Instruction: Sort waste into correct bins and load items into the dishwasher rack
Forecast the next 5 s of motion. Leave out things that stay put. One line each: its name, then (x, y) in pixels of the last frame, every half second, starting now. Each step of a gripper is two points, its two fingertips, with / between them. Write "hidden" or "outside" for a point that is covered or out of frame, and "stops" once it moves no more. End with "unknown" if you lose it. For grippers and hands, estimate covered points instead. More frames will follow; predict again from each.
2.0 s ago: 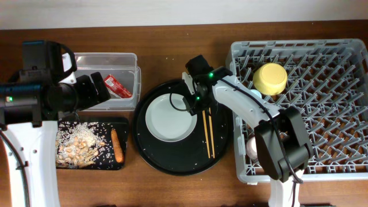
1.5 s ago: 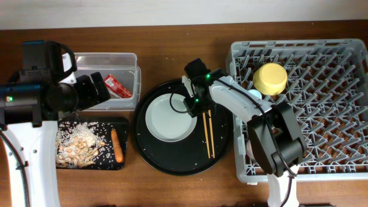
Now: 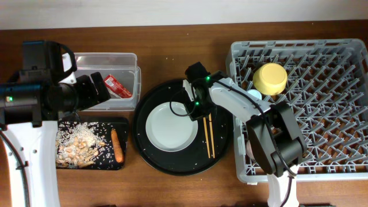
white plate: (171, 126) (171, 126) (253, 67) (292, 62) (316, 75) (310, 92) (305, 101) (303, 106) stops
robot's right gripper: (192, 115)/(193, 115) (192, 115)/(192, 115) (269, 55)/(270, 55) outside (345, 58)/(345, 58) (334, 73)/(334, 73) (325, 84)/(341, 79) (258, 89)/(280, 88) (191, 118)/(195, 117) (203, 115)/(207, 114) (205, 116)/(206, 116)

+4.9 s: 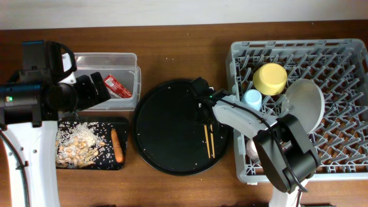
wooden chopstick: (205, 126) (232, 126) (292, 120) (275, 134) (271, 136) stops
wooden chopstick: (210, 126) (212, 126) (212, 126) (212, 126) (212, 126) (212, 126) (212, 126) (250, 127) (270, 130) (280, 132) (280, 132)
robot's right gripper: (202, 117)/(206, 116) (207, 111)/(207, 111) (290, 103)/(290, 103) (281, 108)/(291, 107) (234, 107)/(241, 108) (210, 114)/(214, 114) (210, 123)/(212, 123) (237, 114)/(237, 114) (275, 116)/(289, 115) (249, 96)/(278, 98) (258, 92)/(290, 94)

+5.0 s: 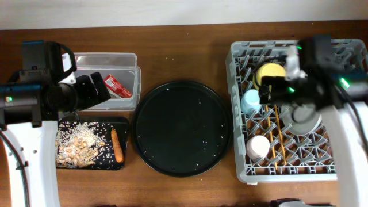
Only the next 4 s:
robot's left gripper: (74, 104)/(107, 89) (74, 104)/(106, 90) (74, 104)/(106, 89) (74, 104)/(106, 89) (74, 104)/(106, 89) (67, 159)/(103, 145) (101, 127)/(127, 124) (109, 128)/(139, 135) (98, 129)/(129, 132)
robot's right gripper: (258, 92)/(290, 94) (306, 191)/(351, 184) (263, 122)/(295, 116) (253, 127)/(282, 124) stops

